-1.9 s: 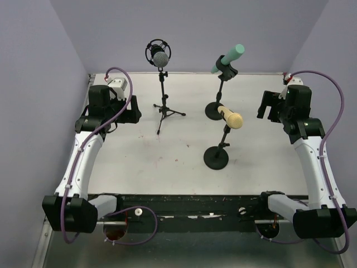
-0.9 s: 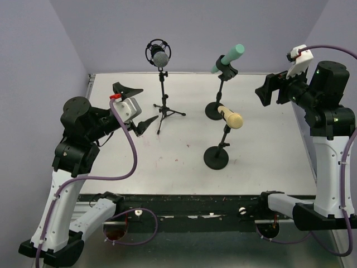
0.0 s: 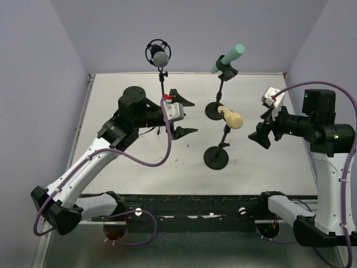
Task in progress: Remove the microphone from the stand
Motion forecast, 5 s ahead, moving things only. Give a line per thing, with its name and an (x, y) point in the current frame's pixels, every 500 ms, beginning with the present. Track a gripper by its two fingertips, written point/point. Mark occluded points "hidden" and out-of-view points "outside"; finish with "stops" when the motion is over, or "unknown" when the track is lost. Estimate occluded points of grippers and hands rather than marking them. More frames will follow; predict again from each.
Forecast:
cream microphone: (230, 117) (230, 117) (231, 116) (232, 114) (226, 109) (215, 99) (214, 101) (214, 103) (215, 106) (208, 105) (200, 104)
black round-base stand with small clip: (219, 146) (219, 146) (219, 146) (220, 145) (220, 143) (208, 135) (205, 134) stops
robot's left gripper: (195, 106)/(198, 129) (219, 99)/(220, 121) (231, 107)/(228, 124) (236, 111)/(235, 121) (231, 106)/(230, 115) (216, 98)/(217, 107) (207, 88)/(213, 105) (212, 94)/(214, 115) (218, 102)/(215, 113) (212, 101)/(213, 109) (207, 98)/(209, 105)
robot's right gripper: (249, 135)/(261, 117) (246, 139)/(255, 119) (243, 144)/(253, 127) (239, 143)/(250, 131) (233, 138)/(244, 129) (230, 130)/(240, 121) (229, 122)/(238, 112) (230, 120)/(238, 104) (227, 127)/(235, 112) (221, 122)/(228, 109) (207, 131)/(211, 116)

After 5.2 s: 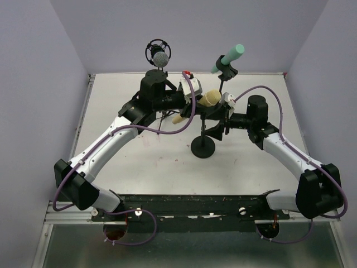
cream microphone: (199, 105) (200, 105) (203, 104) (206, 104) (203, 107) (200, 106) (200, 104) (201, 102) (196, 94) (177, 64) hidden
black round-base stand with small clip: (203, 135) (203, 135) (204, 135) (205, 135) (203, 135) (201, 135) (201, 135) (200, 134) (198, 134) (193, 132) (192, 133)
robot's left gripper: (205, 100)/(208, 107) (206, 98)/(209, 111) (213, 96)/(216, 112) (216, 99)/(218, 110) (213, 104)/(214, 111) (210, 103)/(212, 110) (209, 97)/(213, 111) (212, 99)/(215, 106) (209, 88)/(211, 96) (170, 68)/(175, 80) (130, 122)/(136, 128)
robot's right gripper: (202, 132)/(205, 118) (199, 129)/(200, 121) (201, 134)/(206, 121) (203, 135)/(209, 121) (201, 132)/(206, 119) (201, 127)/(204, 119) (202, 121)/(202, 121) (202, 121)/(202, 121) (201, 120)/(201, 120) (198, 120)/(201, 113) (199, 120)/(207, 106)

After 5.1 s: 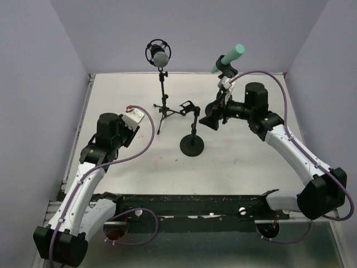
robot's left gripper: (125, 128)/(132, 132) (102, 140)/(109, 142) (92, 150)/(100, 152) (92, 152)/(103, 154) (94, 148)/(105, 150) (119, 117)/(131, 126) (159, 121)/(165, 133) (168, 114)/(174, 127) (181, 111)/(189, 123) (189, 114)/(195, 121) (195, 118)/(195, 118)
robot's right gripper: (200, 120)/(208, 107) (203, 120)/(213, 108) (202, 121)/(212, 109) (203, 122)/(213, 110) (205, 123)/(215, 110) (204, 120)/(210, 102) (189, 117)/(192, 101) (187, 109)/(191, 103) (182, 99)/(196, 91) (196, 93)/(212, 84) (211, 119)/(223, 107)

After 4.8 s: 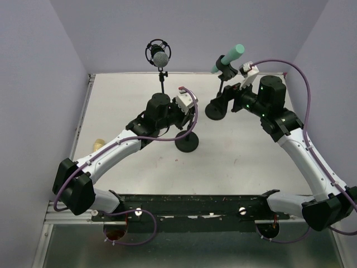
black round-base stand with small clip: (188, 128) (184, 133) (182, 131) (182, 131) (182, 131) (183, 133) (184, 136) (181, 134) (181, 133) (180, 135) (178, 136)
mint green microphone: (229, 58) (229, 58) (229, 58) (229, 58) (229, 58) (229, 58) (229, 58) (230, 56) (234, 57) (236, 62) (234, 62)
robot's left gripper: (193, 114)/(194, 115) (191, 123)/(191, 123) (187, 120)/(187, 120) (176, 114)/(180, 124) (182, 111)/(188, 119) (185, 112)/(187, 115) (186, 118)/(188, 122) (185, 117)/(187, 121) (187, 118)/(189, 123) (184, 122)/(186, 126) (183, 123)/(185, 127)
robot's right gripper: (211, 101)/(227, 93) (207, 131)/(215, 118) (206, 133)/(213, 120) (205, 134)/(212, 121) (203, 132)/(210, 119) (204, 130)/(211, 118) (199, 136)/(204, 129) (194, 135)/(197, 134) (190, 133)/(192, 137) (187, 135)/(188, 139) (184, 136)/(185, 139)

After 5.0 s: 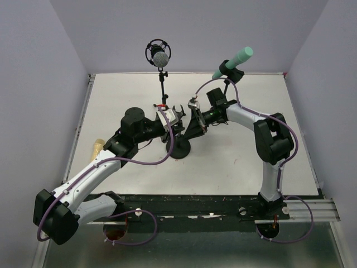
black round-base stand with small clip: (178, 136) (176, 137) (173, 139) (170, 144) (169, 148) (170, 147) (170, 147) (168, 142) (169, 142) (169, 142) (170, 138)
robot's left gripper: (183, 123)/(185, 127) (182, 123)/(184, 127) (174, 124)/(177, 128) (166, 122)/(169, 125) (167, 125)/(170, 128) (167, 126)/(169, 130) (166, 128)/(168, 132) (166, 125)/(169, 129) (168, 126)/(170, 131) (169, 127)/(171, 131) (166, 120)/(169, 124)
robot's right gripper: (184, 136)/(185, 139) (184, 138)/(184, 138) (179, 140)/(180, 140) (177, 140)/(177, 139) (175, 144)/(175, 139) (182, 142)/(182, 128) (181, 138)/(184, 134) (177, 144)/(179, 145) (174, 139)/(176, 142) (173, 139)/(174, 140) (176, 138)/(177, 137)

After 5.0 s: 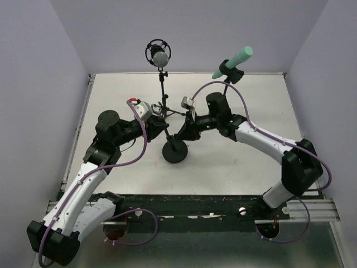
black round-base stand with small clip: (170, 138) (166, 144) (162, 143) (162, 141) (161, 142) (161, 142) (161, 142) (157, 144) (160, 148) (162, 143) (161, 143)
robot's right gripper: (175, 138)/(176, 137) (172, 141)/(172, 139) (185, 133)/(188, 116) (176, 130)/(181, 122) (171, 139)/(174, 138) (169, 141)/(170, 140) (167, 141)/(167, 141) (164, 141)/(164, 140) (168, 146)/(168, 145) (176, 134)/(177, 124) (171, 140)/(173, 133)

